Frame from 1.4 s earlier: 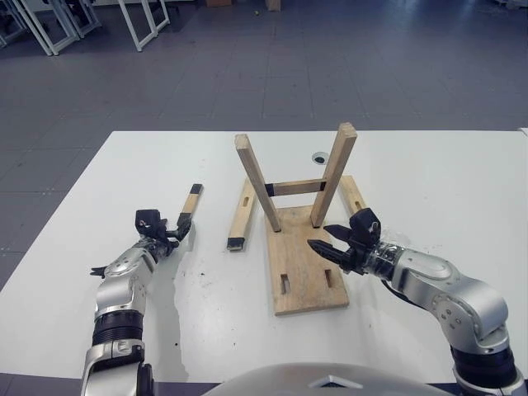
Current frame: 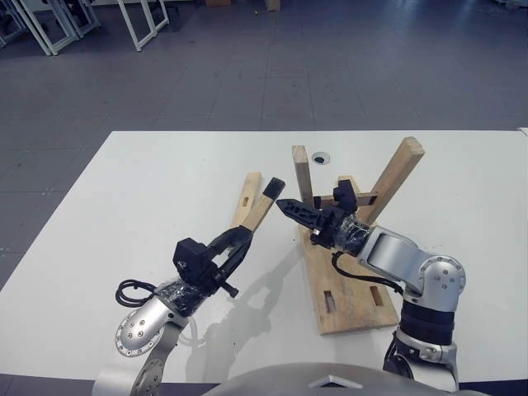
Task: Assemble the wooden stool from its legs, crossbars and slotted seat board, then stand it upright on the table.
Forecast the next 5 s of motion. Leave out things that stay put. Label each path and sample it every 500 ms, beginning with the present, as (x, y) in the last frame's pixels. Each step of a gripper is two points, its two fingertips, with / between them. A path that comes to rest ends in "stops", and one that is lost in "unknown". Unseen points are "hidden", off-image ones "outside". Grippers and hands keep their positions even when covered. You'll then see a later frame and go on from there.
slotted seat board with two fitted legs: (351, 247) (351, 247) (351, 247) (351, 247) (349, 246) (347, 245) (346, 243) (318, 236) (309, 235) stops
short crossbar with black ends: (261, 210) (265, 211) (270, 213) (275, 215) hidden hidden hidden hidden hidden (384, 179) (369, 174)
left gripper: (244, 227)/(253, 233) (249, 230)/(259, 236) (255, 233)/(264, 239) (260, 236)/(270, 243) (256, 241)/(271, 252) (252, 247)/(273, 262) (248, 252)/(275, 271) (246, 256)/(271, 277) (240, 259)/(264, 282) (235, 262)/(260, 283) (240, 266)/(265, 288)
right gripper: (276, 201)/(285, 200) (274, 199)/(284, 198) (273, 196)/(282, 196) (271, 194)/(280, 193) (306, 221)/(313, 218) (340, 248)/(347, 243) (375, 275)/(380, 268) (342, 264)/(348, 259) (354, 217)/(362, 213) (375, 159)/(387, 155) (365, 155)/(376, 151)

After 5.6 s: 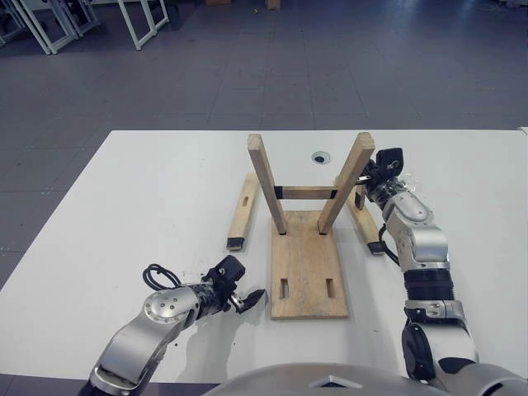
short crossbar with black ends: (362, 184) (368, 186) (375, 190) (379, 191) (379, 191) (379, 191) (379, 191) (383, 190) (380, 190) (381, 189) (394, 120)
slotted wooden leg with black tip: (361, 214) (364, 215) (368, 218) (370, 220) (371, 220) (374, 219) (374, 219) (375, 219) (374, 219) (376, 218) (372, 162)
left gripper: (241, 267)/(266, 289) (248, 271)/(271, 294) (244, 275)/(265, 298) (246, 276)/(266, 299) (253, 274)/(274, 298) (255, 275)/(276, 298) (258, 274)/(280, 296) (260, 272)/(282, 295) (245, 267)/(269, 288) (237, 246)/(262, 264) (251, 211)/(273, 225)
right gripper: (359, 167)/(370, 163) (363, 167)/(374, 163) (372, 171)/(384, 166) (378, 172)/(390, 169) (379, 169)/(393, 167) (386, 142)/(408, 140) (392, 45)/(412, 45) (464, 0)/(488, 0) (405, 150)/(432, 149) (374, 239)/(398, 238) (387, 197)/(403, 197)

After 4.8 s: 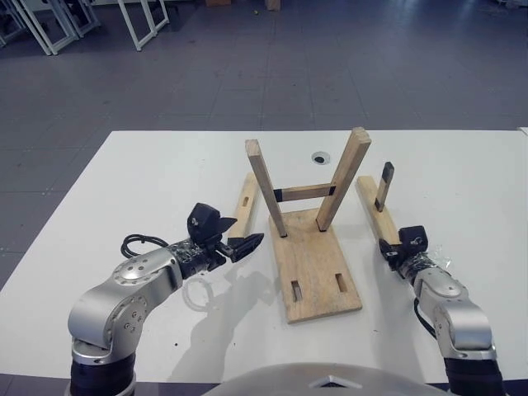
slotted seat board with two fitted legs: (314, 233) (314, 233) (314, 233) (314, 233) (314, 233) (314, 233) (311, 233) (303, 220) (306, 208) (309, 205) (309, 204)
short crossbar with black ends: (384, 186) (408, 21) (325, 66) (309, 97) (296, 130) (306, 202) (319, 238) (320, 240) (323, 238) (324, 234) (323, 231)
slotted wooden leg with black tip: (380, 216) (359, 81) (253, 127) (241, 163) (233, 182) (248, 224) (266, 246) (269, 243) (274, 236) (275, 231) (275, 229)
left gripper: (238, 219)/(265, 233) (271, 199)/(285, 212) (282, 155)/(287, 157) (281, 159)/(281, 164) (259, 167)/(266, 173) (276, 216)/(284, 231) (292, 239)/(299, 260) (293, 237)/(299, 259) (297, 231)/(301, 254) (269, 222)/(276, 250) (231, 214)/(248, 235)
right gripper: (380, 238)/(397, 237) (397, 135)/(412, 136) (330, 209)/(343, 194) (320, 238)/(329, 216) (342, 230)/(345, 212) (354, 243)/(358, 227) (346, 263)/(352, 246) (344, 293)/(353, 273) (338, 303)/(350, 283) (337, 299)/(350, 279) (343, 297)/(357, 278)

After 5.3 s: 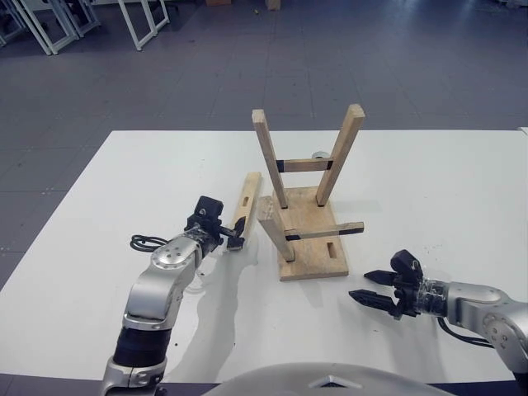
slotted seat board with two fitted legs: (309, 204) (309, 204) (300, 204) stops
short crossbar with black ends: (323, 231) (323, 231) (310, 230) stops
slotted wooden leg with black tip: (275, 229) (275, 229) (261, 225) stops
slotted wooden leg with black tip: (244, 211) (244, 211) (235, 209) (188, 85) (241, 61) (321, 71) (356, 77) (411, 131) (394, 212) (382, 220) (375, 220)
left gripper: (219, 212)/(245, 216) (231, 223)/(252, 225) (225, 225)/(240, 226) (173, 138)/(197, 134) (204, 126)/(227, 127) (259, 137)/(277, 146) (258, 142)/(269, 151) (216, 184)/(240, 188) (228, 238)/(258, 248) (231, 237)/(260, 249) (233, 238)/(263, 250)
right gripper: (348, 292)/(363, 275) (352, 262)/(372, 249) (319, 260)/(339, 244) (344, 171)/(360, 162) (338, 117)/(344, 117) (321, 78)/(315, 87) (342, 66)/(337, 76) (384, 141)/(389, 134) (366, 231)/(366, 209) (357, 239)/(355, 216) (352, 240)/(349, 217)

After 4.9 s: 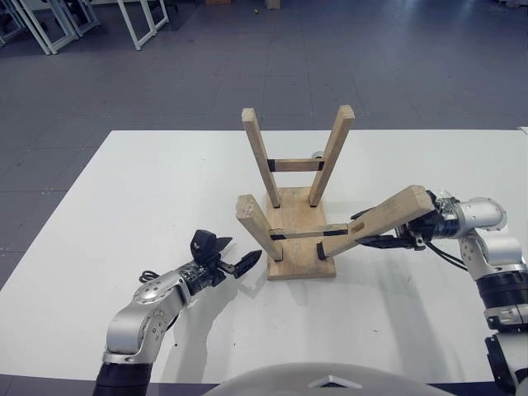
slotted seat board with two fitted legs: (299, 205) (297, 202) (305, 187) (311, 175) (314, 172) (313, 171) (310, 169) (310, 170) (307, 177) (293, 186) (290, 188)
short crossbar with black ends: (309, 231) (307, 226) (302, 205) (299, 188) (302, 184) (300, 184) (296, 183) (298, 186) (300, 197) (290, 208) (288, 210)
slotted wooden leg with black tip: (260, 226) (257, 221) (258, 195) (259, 175) (262, 169) (260, 169) (258, 167) (260, 168) (262, 181) (248, 196) (244, 199)
slotted wooden leg with black tip: (378, 220) (365, 218) (350, 205) (339, 195) (340, 191) (338, 190) (334, 186) (336, 186) (342, 194) (335, 201) (333, 203)
left gripper: (233, 238)/(262, 250) (233, 240)/(263, 252) (239, 234)/(270, 247) (253, 207)/(284, 220) (288, 136)/(316, 143) (299, 147)/(328, 150) (275, 122)/(304, 126) (126, 73)/(166, 72) (198, 179)/(227, 184) (208, 220)/(232, 225) (211, 230)/(235, 235)
right gripper: (354, 240)/(351, 217) (343, 238)/(341, 215) (329, 223)/(335, 202) (320, 210)/(332, 192) (321, 205)/(333, 187) (319, 204)/(332, 186) (317, 201)/(329, 183) (319, 202)/(331, 184) (324, 212)/(329, 193) (316, 228)/(320, 203) (343, 164)/(362, 135)

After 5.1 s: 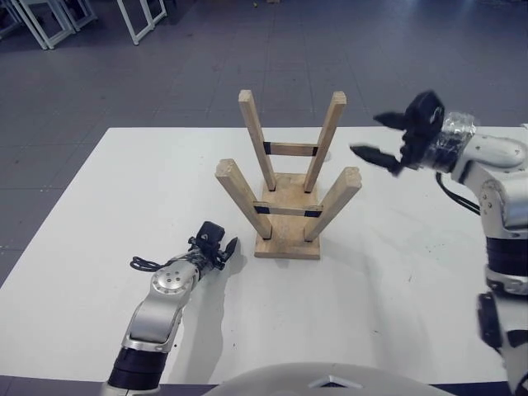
slotted seat board with two fitted legs: (290, 188) (290, 188) (295, 186) (296, 188) (293, 193) (294, 197) (298, 216) (307, 273) (303, 261) (303, 261) (310, 255)
short crossbar with black ends: (288, 210) (288, 210) (284, 207) (265, 198) (235, 185) (231, 184) (233, 194) (231, 229) (233, 229) (233, 229) (244, 224)
slotted wooden leg with black tip: (244, 199) (244, 199) (244, 192) (235, 178) (222, 160) (225, 156) (233, 173) (244, 241) (246, 249) (246, 249) (256, 245)
slotted wooden leg with black tip: (333, 203) (333, 203) (328, 206) (293, 207) (237, 206) (224, 208) (221, 214) (221, 225) (227, 217) (227, 217) (238, 211)
left gripper: (214, 232)/(238, 237) (214, 238)/(238, 243) (215, 239)/(239, 244) (210, 234)/(232, 244) (201, 226)/(221, 245) (217, 208)/(229, 226) (234, 190)/(240, 204) (229, 179)/(236, 182) (200, 169)/(209, 173) (184, 269)/(191, 289) (215, 274)/(224, 303)
right gripper: (350, 148)/(373, 117) (346, 4)/(365, 0) (361, 64)/(392, 56) (362, 130)/(390, 114) (353, 200)/(370, 174) (337, 207)/(343, 186) (324, 197)/(324, 184) (335, 182)/(341, 182) (351, 200)/(354, 205) (387, 284)/(385, 248) (365, 304)/(368, 253)

